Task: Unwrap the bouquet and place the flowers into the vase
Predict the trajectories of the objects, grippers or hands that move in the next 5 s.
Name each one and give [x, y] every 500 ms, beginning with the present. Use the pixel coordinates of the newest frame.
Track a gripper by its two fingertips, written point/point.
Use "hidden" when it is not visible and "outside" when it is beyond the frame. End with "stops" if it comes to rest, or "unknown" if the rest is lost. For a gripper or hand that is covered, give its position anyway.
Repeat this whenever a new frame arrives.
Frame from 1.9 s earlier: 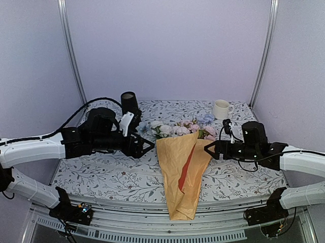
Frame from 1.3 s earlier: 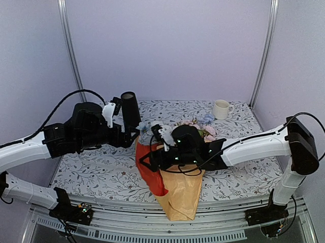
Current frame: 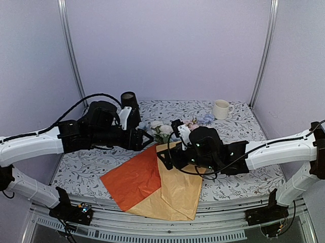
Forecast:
orange and tan wrapping paper: [162, 182] [162, 182] [162, 182] [162, 182] [163, 181] [163, 180] [163, 180] [170, 181] [175, 181] stops
robot's left gripper: [139, 136]/[153, 140] [151, 152]/[156, 153] [148, 164]/[159, 165] [156, 171]/[162, 171] [164, 172]/[164, 172] [175, 159]/[175, 159] [212, 167]/[212, 167] [227, 180]/[228, 180] [229, 185]/[236, 190] [203, 151]/[210, 156] [165, 157]/[168, 158]
robot's right gripper: [158, 154]/[176, 146] [171, 155]/[189, 150] [168, 158]/[188, 153] [180, 155]/[199, 152] [186, 155]/[205, 153] [197, 145]/[216, 145] [234, 126]/[252, 132] [239, 126]/[258, 131] [236, 130]/[256, 134] [223, 139]/[236, 140] [197, 154]/[198, 154]

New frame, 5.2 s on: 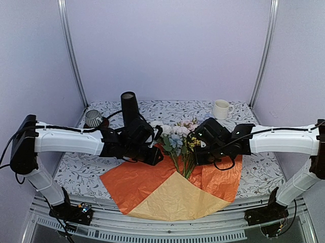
robot's left gripper: [158, 157]/[162, 158] [153, 162]/[156, 163] [151, 163]/[155, 164] [154, 160]/[155, 160] [154, 163]/[154, 163] [152, 167]/[152, 167] [144, 163]/[144, 163] [139, 163]/[139, 163] [146, 161]/[146, 161] [153, 158]/[153, 158] [143, 155]/[153, 157]
robot's right gripper: [195, 159]/[195, 159] [207, 167]/[207, 167] [224, 167]/[225, 168] [213, 165]/[214, 165] [222, 172]/[223, 172] [228, 177]/[229, 177] [234, 177]/[235, 178] [242, 179]/[242, 179] [224, 159]/[228, 160] [220, 151]/[241, 153] [236, 146]/[257, 150]

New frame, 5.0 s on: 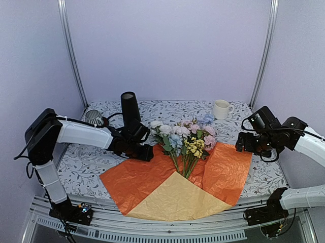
orange and tan wrapping paper: [177, 182] [177, 182] [176, 181] [176, 181] [176, 181] [175, 179] [169, 168] [172, 169] stops
bunch of pink, blue and yellow flowers: [185, 147] [185, 147] [185, 147] [185, 147] [185, 147] [184, 145] [176, 138] stops
white flower stem: [165, 141] [165, 141] [165, 141] [165, 141] [165, 141] [164, 140] [159, 133] stops
robot's left gripper: [142, 154]/[152, 156] [130, 150]/[144, 152] [124, 156]/[137, 157] [125, 160]/[134, 161] [131, 164]/[131, 164] [132, 157]/[132, 157] [123, 152]/[123, 152] [124, 152]/[124, 152] [120, 151]/[128, 150] [128, 150]/[139, 152] [139, 170]/[148, 173]
robot's right gripper: [236, 145]/[257, 150] [231, 155]/[247, 160] [233, 154]/[237, 155] [233, 153]/[237, 154] [232, 153]/[236, 154] [232, 153]/[232, 154] [227, 142]/[227, 143] [241, 155]/[241, 155] [242, 168]/[251, 172] [237, 147]/[249, 151] [217, 147]/[225, 149]

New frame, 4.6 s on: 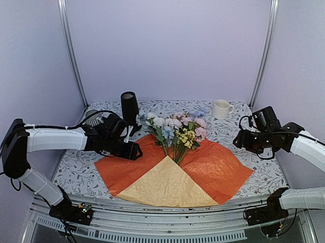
orange and tan wrapping paper: [172, 172] [172, 172] [173, 172] [174, 174] [173, 177] [171, 182] stops
robot's left gripper: [132, 153]/[142, 155] [139, 174]/[147, 177] [148, 184]/[153, 188] [142, 195]/[148, 201] [128, 172]/[138, 177] [128, 178]/[139, 183] [127, 165]/[146, 172] [137, 153]/[155, 161] [139, 145]/[156, 152] [143, 146]/[159, 153] [149, 150]/[164, 158]
robot's right gripper: [234, 142]/[245, 146] [214, 154]/[220, 155] [211, 168]/[211, 168] [190, 192]/[190, 192] [180, 219]/[180, 219] [174, 209]/[174, 208] [188, 165]/[189, 165] [200, 146]/[202, 146] [191, 131]/[196, 130] [190, 141]/[196, 138] [189, 139]/[196, 137]

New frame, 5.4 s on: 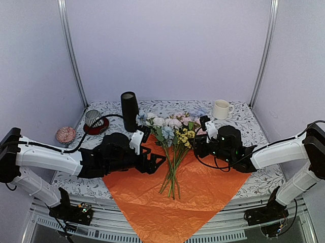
white flower stem: [160, 134] [160, 134] [160, 134] [160, 134] [160, 134] [160, 134] [160, 134] [160, 134] [158, 130] [156, 123] [150, 112]
robot's left gripper: [150, 150]/[165, 158] [151, 153]/[164, 159] [152, 162]/[161, 165] [149, 152]/[157, 153] [135, 151]/[144, 151] [134, 151]/[142, 151] [133, 150]/[141, 150] [133, 150]/[141, 150] [132, 151]/[140, 151] [134, 151]/[142, 151] [141, 144]/[147, 144]
robot's right gripper: [189, 139]/[196, 137] [189, 140]/[196, 137] [190, 144]/[196, 143] [182, 152]/[186, 152] [166, 157]/[171, 156] [166, 156]/[171, 156] [165, 156]/[169, 156] [167, 159]/[170, 159] [168, 158]/[169, 158] [168, 148]/[169, 148] [165, 150]/[166, 150]

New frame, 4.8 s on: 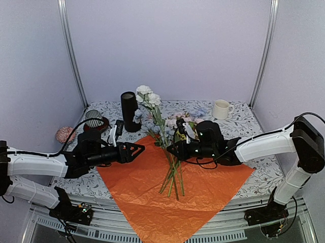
white flower stem: [154, 114] [142, 108] [139, 107] [135, 104] [119, 87] [104, 65] [100, 55] [98, 43] [101, 41] [104, 38] [112, 55]
robot's left gripper: [138, 147]/[144, 147] [149, 142]/[153, 143] [153, 139]/[155, 139] [153, 139]/[153, 139] [138, 121]/[138, 121] [121, 94]/[122, 94] [117, 84]/[117, 84] [114, 71]/[115, 71] [108, 46]/[108, 46] [113, 54]/[114, 54] [123, 85]/[124, 85]
robot's right gripper: [167, 149]/[168, 149] [159, 152]/[159, 152] [156, 154]/[156, 153] [159, 153]/[162, 150] [177, 135]/[183, 131] [190, 132]/[199, 128] [188, 142]/[206, 133] stops

